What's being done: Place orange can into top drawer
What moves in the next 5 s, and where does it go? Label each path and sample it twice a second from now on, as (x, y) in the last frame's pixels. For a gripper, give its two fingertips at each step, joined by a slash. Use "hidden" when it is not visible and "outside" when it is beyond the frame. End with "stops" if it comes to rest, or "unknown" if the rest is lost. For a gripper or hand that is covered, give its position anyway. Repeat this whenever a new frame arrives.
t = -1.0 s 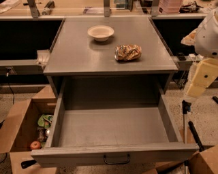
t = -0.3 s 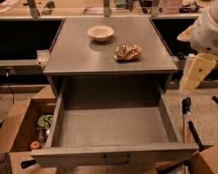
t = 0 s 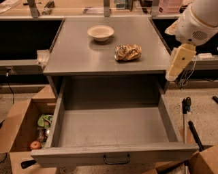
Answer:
orange can: (128, 52) (128, 52) (128, 52) (128, 52) (128, 52) (128, 52) (127, 52) (125, 48) (124, 48) (124, 55) (123, 67)
robot gripper: (169, 79)/(166, 32) (156, 73)/(155, 33) (150, 69)/(151, 32) (141, 64)/(145, 32) (136, 62)/(141, 34) (132, 61)/(137, 37) (127, 60)/(130, 45) (127, 57)/(130, 41) (128, 58)/(130, 40) (127, 65)/(129, 47) (126, 77)/(127, 59)

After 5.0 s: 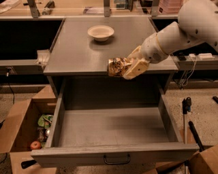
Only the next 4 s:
orange can: (123, 67) (122, 94) (126, 112) (129, 111) (132, 110) (134, 109) (134, 106) (134, 105) (134, 108)
robot gripper: (126, 77)/(127, 59) (126, 104)/(126, 85) (131, 122)/(130, 104) (133, 120)/(133, 104) (134, 119)/(136, 104) (135, 117)/(137, 103) (135, 114)/(138, 101) (135, 113)/(140, 97) (136, 117)/(145, 89)

